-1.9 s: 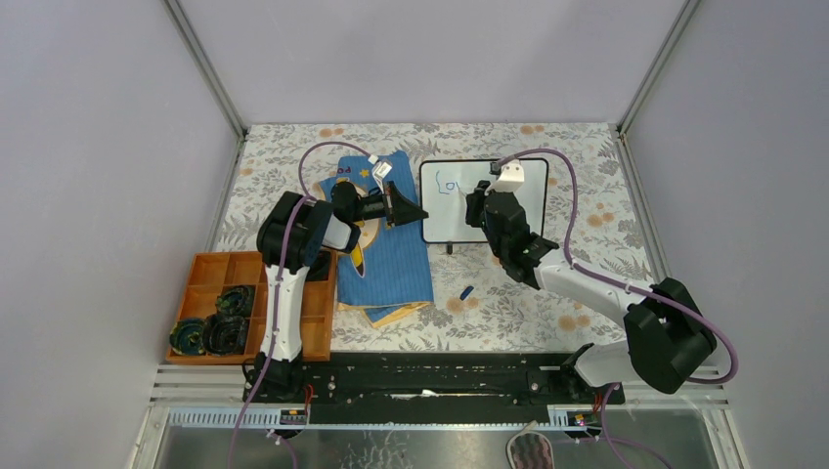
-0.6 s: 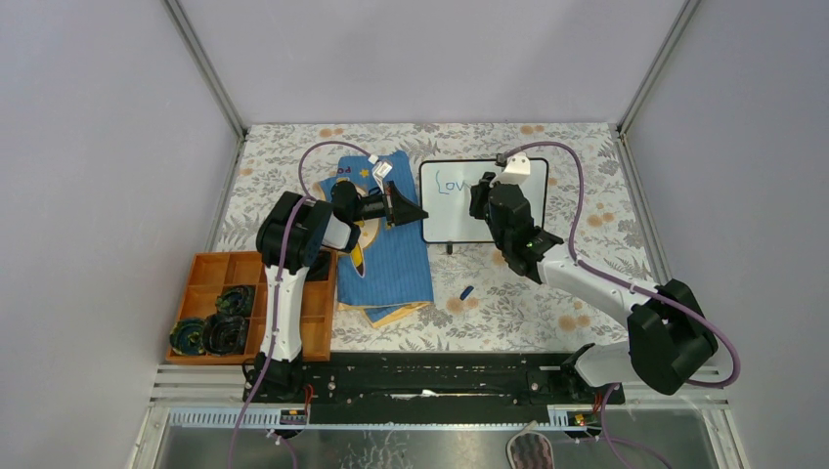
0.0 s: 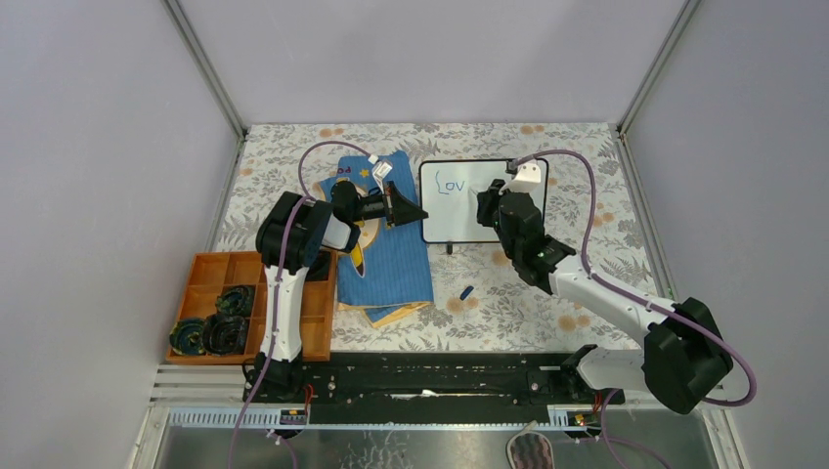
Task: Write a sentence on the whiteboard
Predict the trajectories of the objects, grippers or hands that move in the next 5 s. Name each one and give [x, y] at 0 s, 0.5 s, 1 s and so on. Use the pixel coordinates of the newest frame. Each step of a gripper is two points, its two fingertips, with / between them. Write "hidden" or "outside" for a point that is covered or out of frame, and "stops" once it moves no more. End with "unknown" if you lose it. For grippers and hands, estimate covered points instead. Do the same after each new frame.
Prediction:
white marker pen: [481, 197] [477, 198] [479, 195] [482, 193] [481, 189] [478, 190] [479, 195] [483, 198] [487, 193] [491, 188] [495, 183]
robot's right gripper: [481, 194]/[485, 194] [478, 196]/[481, 196] [481, 193]/[484, 193] [482, 191]/[486, 192] [484, 186]/[488, 187] [479, 186]/[482, 187] [479, 193]/[483, 194] [486, 197]/[490, 198] [496, 198]/[500, 199] [494, 188]/[497, 189] [497, 179]/[500, 179]

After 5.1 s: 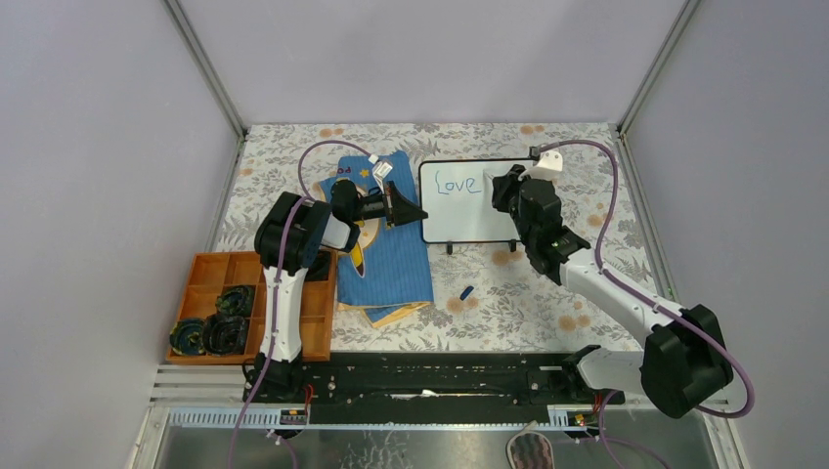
robot's right gripper: [497, 179]/[500, 179] [499, 180]/[502, 180] [499, 185]/[503, 186] [498, 192]/[502, 192] [498, 198]/[501, 198] [499, 193]/[502, 194] stops

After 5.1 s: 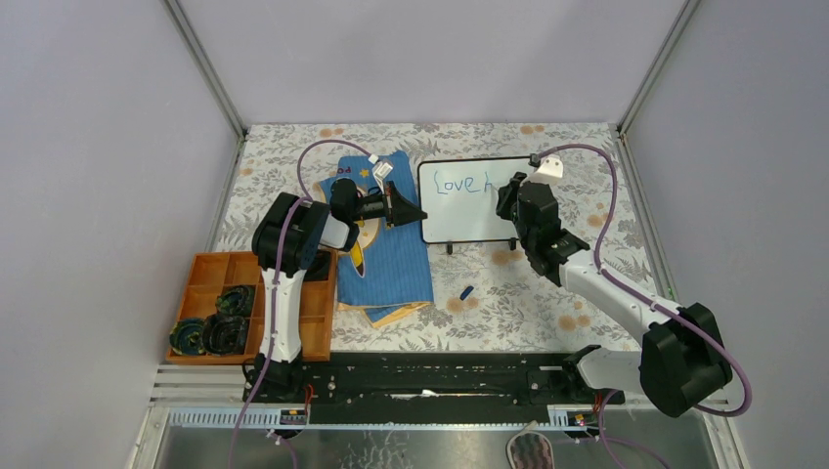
robot's right gripper: [503, 189]/[506, 190] [503, 196]/[506, 197] [507, 198]/[510, 198] [507, 198]/[511, 199] [514, 191]/[517, 192] [508, 188]/[512, 189] [506, 192]/[509, 193] [506, 194]/[510, 195] [506, 196]/[510, 197] [508, 201]/[512, 202] [519, 196]/[523, 197]

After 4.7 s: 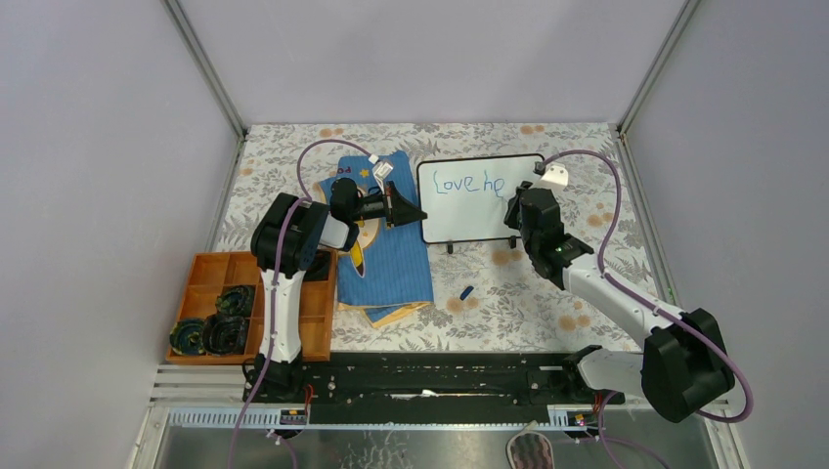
white marker pen: [510, 202] [515, 197] [519, 192] [518, 189] [515, 188] [514, 190] [515, 192] [517, 192] [519, 189] stops
robot's right gripper: [513, 201]/[516, 202] [523, 192]/[526, 193] [521, 189]/[524, 190] [520, 187]/[524, 188] [515, 186]/[519, 187] [515, 188]/[519, 189] [517, 193]/[520, 194] [520, 193]/[523, 194] [523, 190]/[527, 191] stops

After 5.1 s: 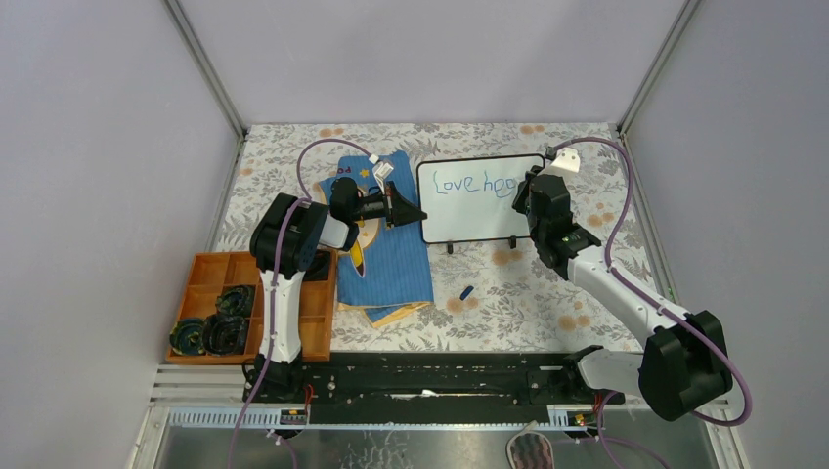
white marker pen: [521, 185] [521, 187] [523, 193] [527, 185] [530, 175] [529, 176] [529, 177] [530, 188] [530, 194] [535, 197] [540, 190]
robot's right gripper: [523, 184]/[526, 185] [522, 186]/[526, 187] [525, 194]/[528, 195] [528, 179]/[532, 180] [530, 172]/[534, 173] [531, 173]/[534, 174] [530, 175]/[534, 176] [531, 187]/[534, 188] [532, 193]/[535, 195] [537, 196]/[540, 197] [543, 187]/[546, 189]

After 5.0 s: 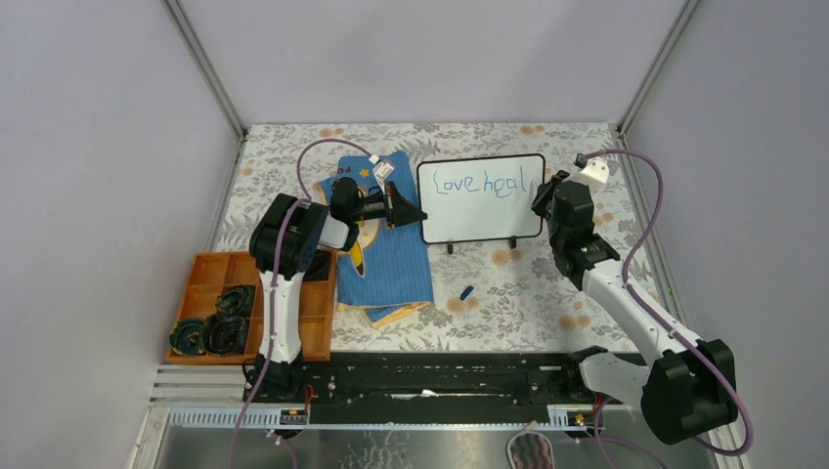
white marker pen: [540, 189] [539, 185] [537, 184] [535, 183] [534, 184] [536, 190] [534, 193] [532, 198] [496, 210] [478, 226] [481, 229]
robot's right gripper: [543, 186]/[546, 188] [541, 183]/[544, 184] [540, 182]/[543, 183] [537, 182]/[540, 183] [536, 184]/[539, 186] [539, 190]/[543, 192] [535, 192]/[538, 193] [542, 194]/[546, 196] [488, 206]/[492, 206] [477, 221]/[481, 221] [478, 226]/[481, 225]

